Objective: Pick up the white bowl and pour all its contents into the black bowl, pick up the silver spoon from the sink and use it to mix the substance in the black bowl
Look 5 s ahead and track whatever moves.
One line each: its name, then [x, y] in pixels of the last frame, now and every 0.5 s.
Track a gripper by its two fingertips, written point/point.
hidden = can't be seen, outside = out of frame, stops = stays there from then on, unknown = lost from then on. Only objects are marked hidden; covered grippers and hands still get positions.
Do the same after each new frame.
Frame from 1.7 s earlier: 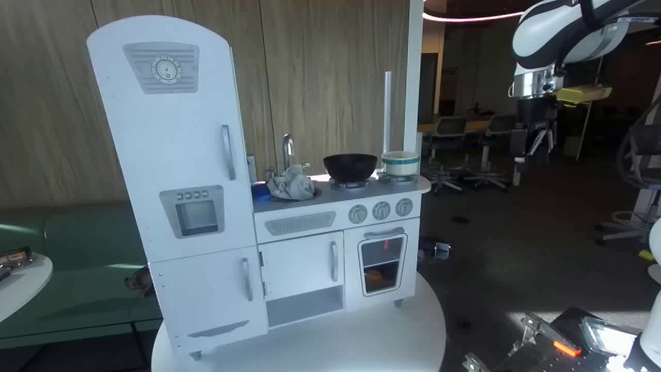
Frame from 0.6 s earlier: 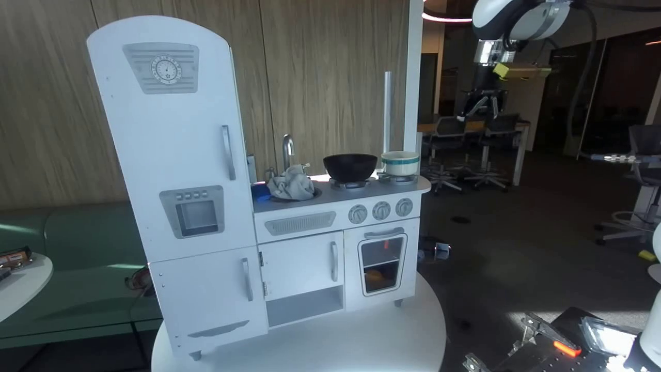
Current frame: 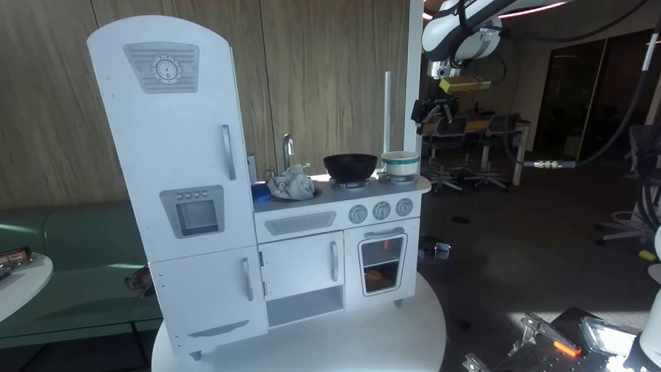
white bowl with teal stripe: [401, 163] [401, 163] [401, 163] [400, 161] [399, 158] [397, 153] [389, 135] [379, 123] [360, 131] [343, 131] [346, 126]
green food pieces: hidden hidden hidden hidden hidden hidden hidden [373, 120] [362, 129] [347, 131] [352, 128]
gripper: [443, 131]/[420, 135] [436, 139]/[414, 144] [427, 154]/[407, 159] [418, 156]/[411, 158] [414, 157]/[412, 157] [415, 144]/[414, 144] [411, 115]/[410, 116] [390, 108]/[389, 109] [369, 112]/[368, 114] [346, 114]/[346, 116] [344, 108]/[344, 109]

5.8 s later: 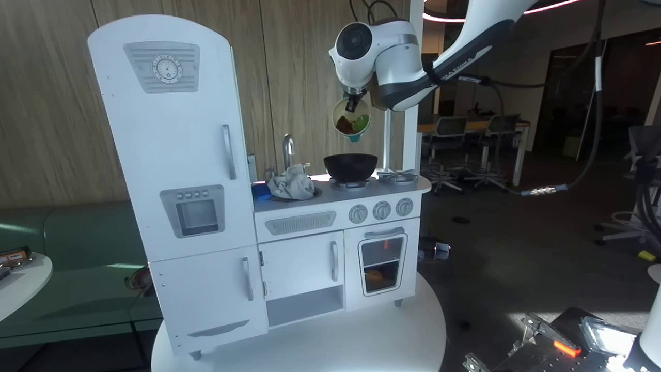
white bowl with teal stripe: [351, 117] [355, 126] [352, 125] [347, 118] [341, 112] [356, 125] [360, 131] [357, 129] [348, 122] stops
green food pieces: [359, 123] [364, 132] [361, 131] [355, 127] [349, 122] [359, 151] hidden hidden hidden hidden hidden
gripper: [356, 99]/[355, 100] [361, 112]/[361, 113] [356, 111]/[356, 113] [347, 113]/[347, 115] [343, 88]/[343, 90] [358, 102]/[358, 104] [358, 107]/[358, 109] [358, 110]/[358, 112] [343, 95]/[343, 97] [353, 105]/[353, 107] [349, 100]/[349, 102]

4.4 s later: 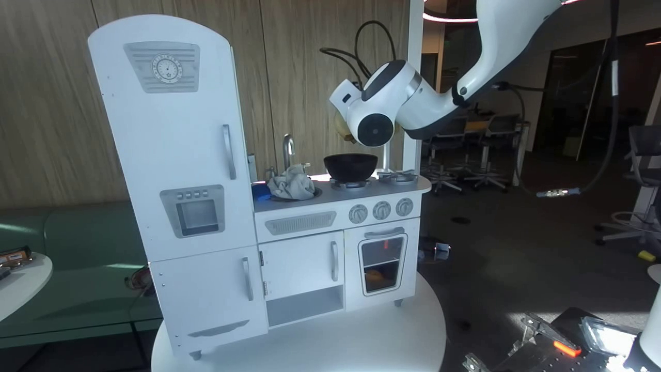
white bowl with teal stripe: [353, 125] [351, 121] [352, 130] [334, 107] [347, 113] [357, 117] [365, 121] [375, 100] [396, 112] [399, 127] [407, 140]
gripper: [351, 100]/[351, 102] [348, 95]/[348, 97] [348, 107]/[348, 109] [329, 82]/[329, 84] [341, 87]/[341, 89] [350, 93]/[350, 95] [360, 96]/[360, 98] [378, 77]/[378, 79] [406, 92]/[405, 93] [411, 116]/[410, 117] [419, 132]/[418, 133]

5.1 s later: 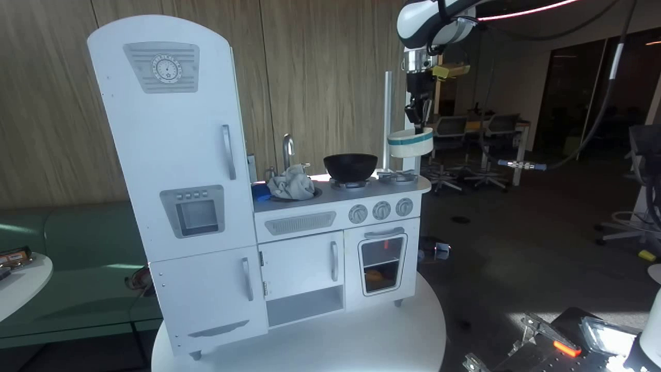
white bowl with teal stripe: [410, 143] [411, 154] [403, 162] stops
gripper: [421, 135]/[420, 136] [421, 146]/[420, 146] [411, 152]/[410, 153] [409, 150]/[405, 154] [413, 141]/[402, 150] [396, 118]/[384, 128] [368, 122]/[365, 132] [355, 158]/[361, 172] [323, 155]/[335, 176] [323, 125]/[331, 150] [316, 128]/[324, 152]

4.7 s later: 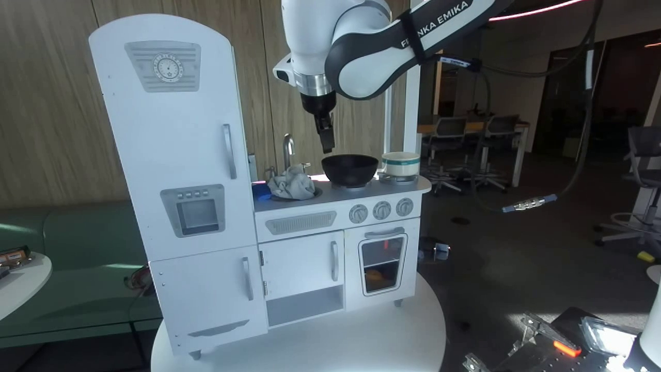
gripper: [319, 125]/[327, 149] [295, 138]/[302, 163] [275, 165]/[278, 187] [265, 188]/[269, 208] [272, 188]/[275, 207] [273, 196]/[276, 214] [259, 190]/[265, 210] [265, 192]/[271, 212] [269, 193]/[274, 212] [270, 203]/[273, 212] [272, 203]/[274, 210]

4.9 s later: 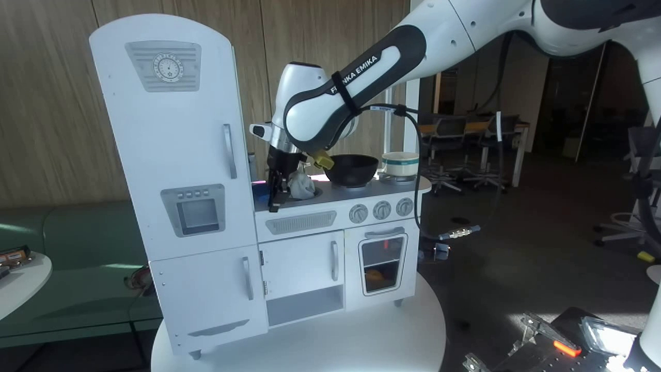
silver spoon: [292, 199] [292, 199] [292, 199] [292, 199] [293, 197] [294, 183] [277, 142] [287, 100] [308, 98] [323, 113] [337, 123]
gripper: [271, 206]/[273, 210] [275, 188]/[280, 203] [278, 186]/[283, 205] [276, 197]/[279, 208] [279, 199]/[279, 200] [272, 180]/[272, 181] [250, 130]/[250, 131] [267, 81]/[266, 82] [287, 73]/[287, 74] [312, 87]/[312, 87] [327, 106]/[326, 106]

